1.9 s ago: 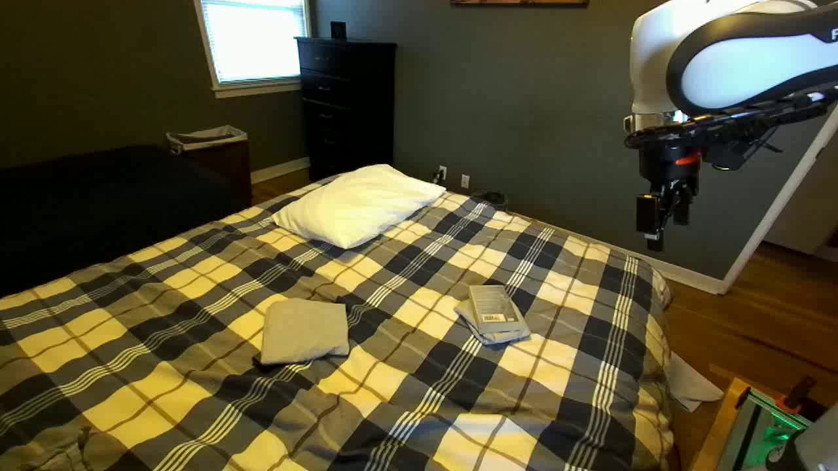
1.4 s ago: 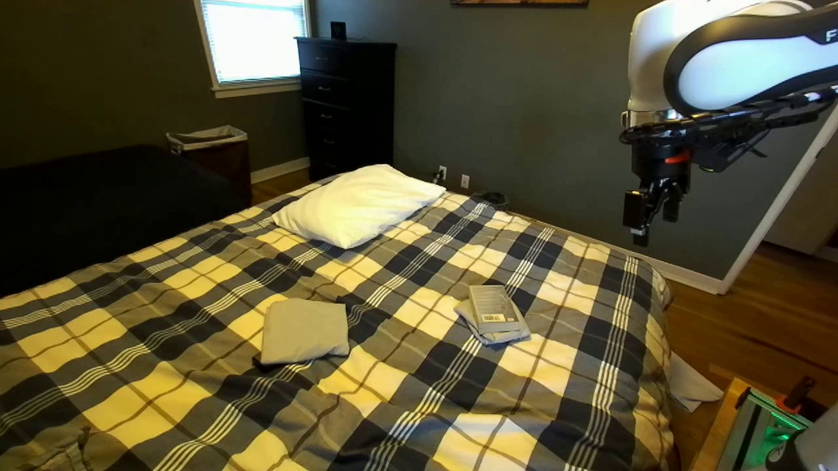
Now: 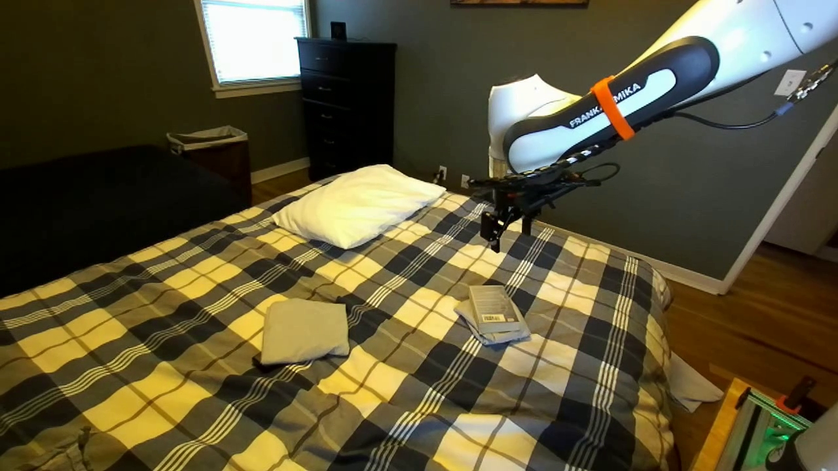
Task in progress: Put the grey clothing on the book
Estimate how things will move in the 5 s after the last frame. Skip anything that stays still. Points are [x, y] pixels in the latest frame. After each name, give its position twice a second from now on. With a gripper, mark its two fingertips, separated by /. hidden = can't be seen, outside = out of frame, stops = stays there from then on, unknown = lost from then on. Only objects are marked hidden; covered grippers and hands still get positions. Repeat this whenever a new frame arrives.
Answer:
gripper: [525, 234]/[497, 250] [481, 237]/[455, 248] [411, 280]/[389, 292] [410, 277]/[386, 285] [391, 306]/[365, 304] [373, 323]/[347, 317] [361, 325]/[336, 318] [356, 329]/[331, 321] [358, 332]/[336, 326] [358, 329]/[333, 323] [346, 331]/[323, 327]

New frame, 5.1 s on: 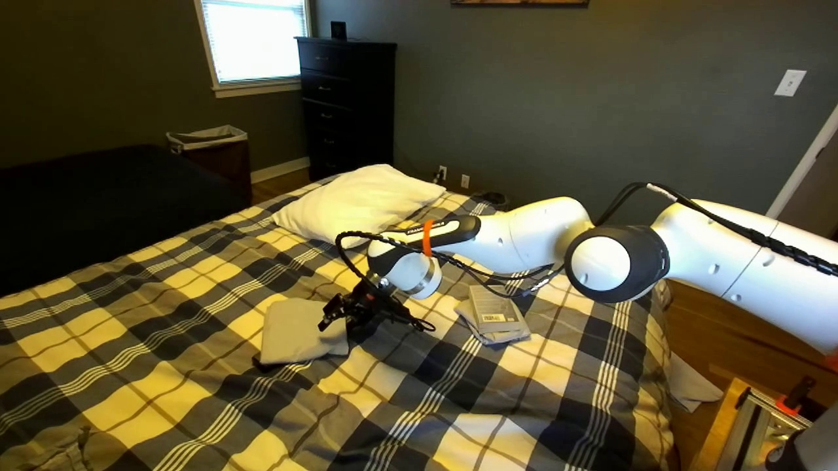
folded grey clothing: [304, 331] [301, 331] [301, 331] [301, 331] [301, 331] [301, 331] [299, 330] [296, 327] [306, 324] [325, 322] [327, 323]
gripper: [342, 334]/[321, 330] [335, 337]/[327, 335] [343, 334]/[326, 328] [350, 335]/[324, 325] [351, 334]/[327, 326] [342, 339]/[332, 337] [335, 336]/[335, 335] [317, 319]/[316, 318] [342, 319]/[341, 318] [359, 316]/[357, 315] [388, 310]/[368, 302]

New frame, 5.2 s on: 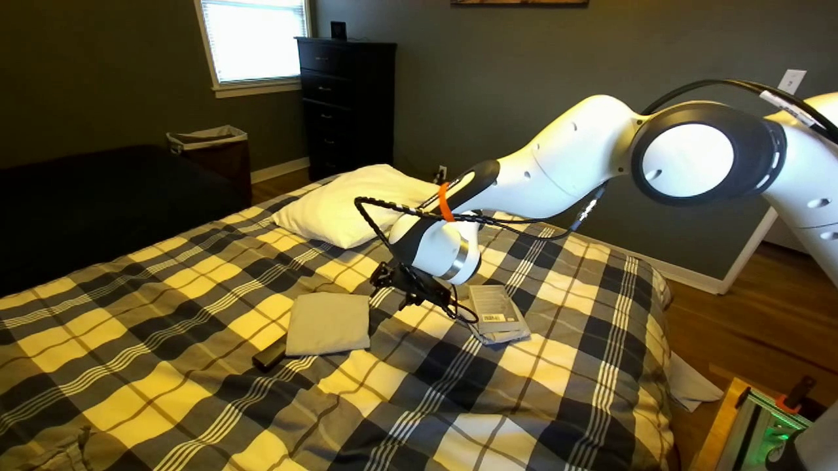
folded grey clothing: [327, 323] [327, 323] [327, 323] [327, 323] [327, 323] [324, 324] [318, 325] [318, 321] [327, 309] [333, 305] [352, 311]
gripper: [398, 308]/[372, 296] [403, 307]/[377, 292] [389, 321]/[364, 307] [378, 327]/[355, 313] [374, 323]/[352, 310] [353, 329]/[335, 317] [339, 332]/[333, 328] [335, 326]/[334, 325] [336, 303]/[334, 303] [346, 289]/[344, 288] [362, 301]/[361, 300]

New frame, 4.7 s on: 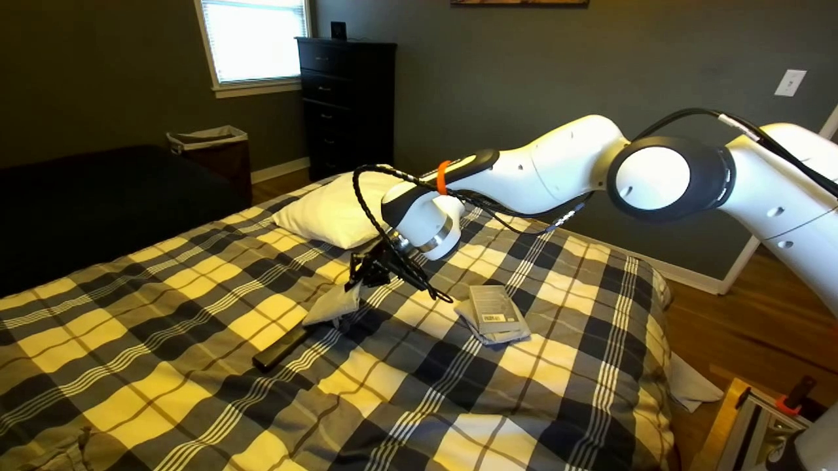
folded grey clothing: [334, 306] [367, 316] [389, 304] [403, 314] [453, 330] [465, 305] [465, 294] [468, 302] [482, 309] [499, 314] [505, 316]
gripper: [348, 290]/[346, 289] [379, 302]/[377, 301] [397, 286]/[395, 285] [408, 297]/[406, 296] [470, 308]/[468, 308] [480, 283]/[479, 282] [477, 272]/[475, 271] [477, 284]/[476, 283] [499, 298]/[497, 298] [524, 309]/[522, 308] [539, 299]/[523, 296]

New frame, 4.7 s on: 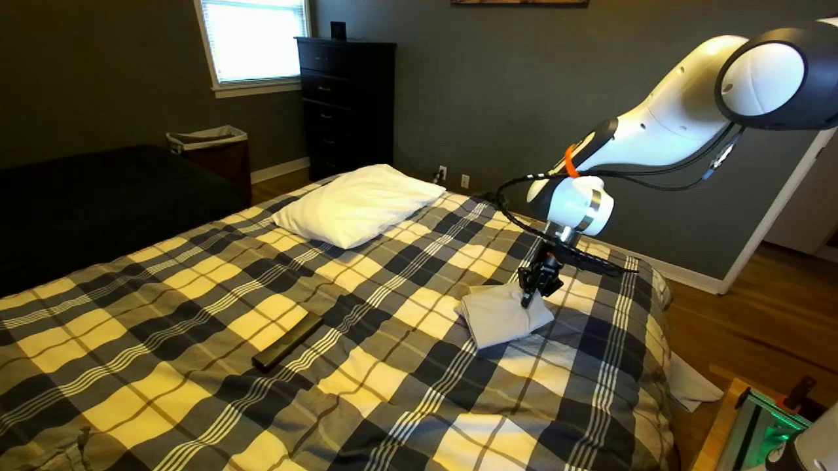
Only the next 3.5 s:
gripper: [529, 308]/[525, 307] [547, 298]/[525, 295] [549, 292]/[519, 298] [532, 284]/[503, 293] [522, 301]/[493, 305] [523, 307]/[494, 309] [520, 295]/[492, 296] [511, 293]/[484, 296]

